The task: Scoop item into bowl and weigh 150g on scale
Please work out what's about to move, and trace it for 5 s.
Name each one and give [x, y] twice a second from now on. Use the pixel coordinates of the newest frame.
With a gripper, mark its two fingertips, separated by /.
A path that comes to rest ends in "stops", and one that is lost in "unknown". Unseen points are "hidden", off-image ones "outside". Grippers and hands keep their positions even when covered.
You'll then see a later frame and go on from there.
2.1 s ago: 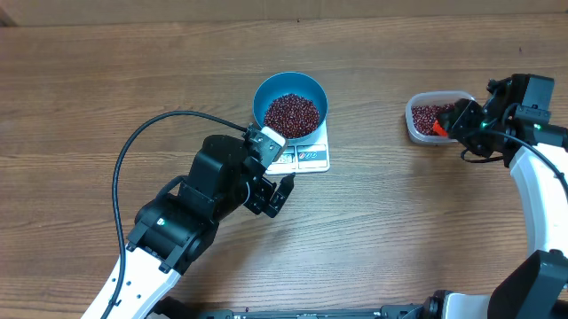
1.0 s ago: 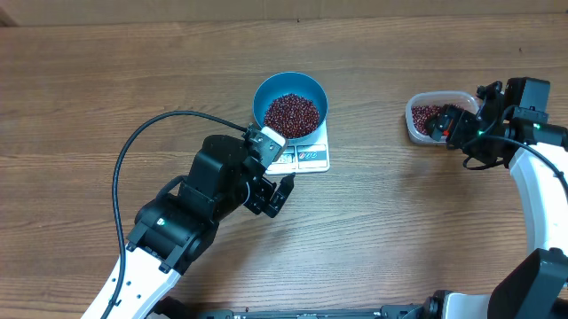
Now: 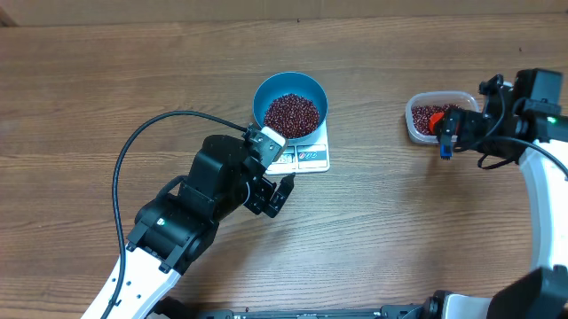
robot's left gripper: [251, 147]/[291, 177] [251, 147]/[291, 177] [251, 147]/[291, 177] [251, 147]/[291, 177] [251, 147]/[291, 177] [256, 161]/[297, 180] [262, 172]/[305, 180] [255, 182]/[297, 186] [256, 178]/[298, 181] stops

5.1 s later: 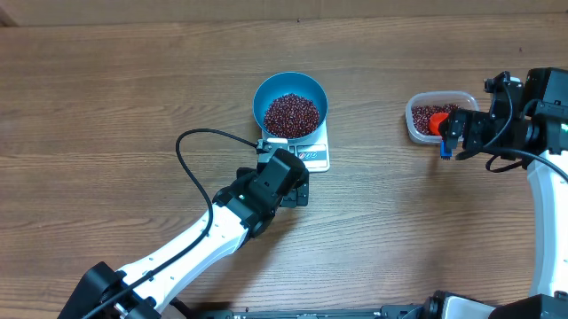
robot's left gripper: [257, 176]/[299, 178] [259, 173]/[301, 176] [259, 173]/[301, 176] [253, 167]/[298, 174] [208, 156]/[254, 165] [182, 168]/[230, 180] [167, 184]/[214, 191] [162, 183]/[210, 190] stops

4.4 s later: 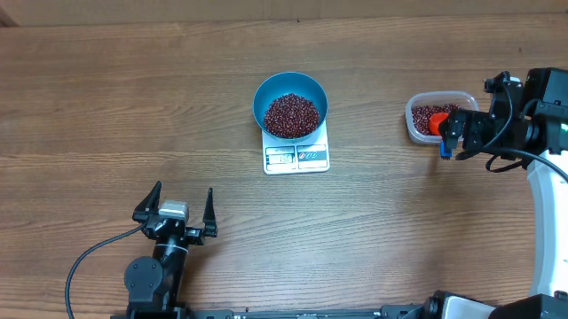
robot's right gripper: [442, 129]/[486, 135] [442, 129]/[486, 135] [442, 129]/[486, 136] [433, 129]/[479, 127] [410, 157]/[453, 146] [413, 168]/[457, 162] [421, 175]/[466, 176] [426, 173]/[472, 178] stops

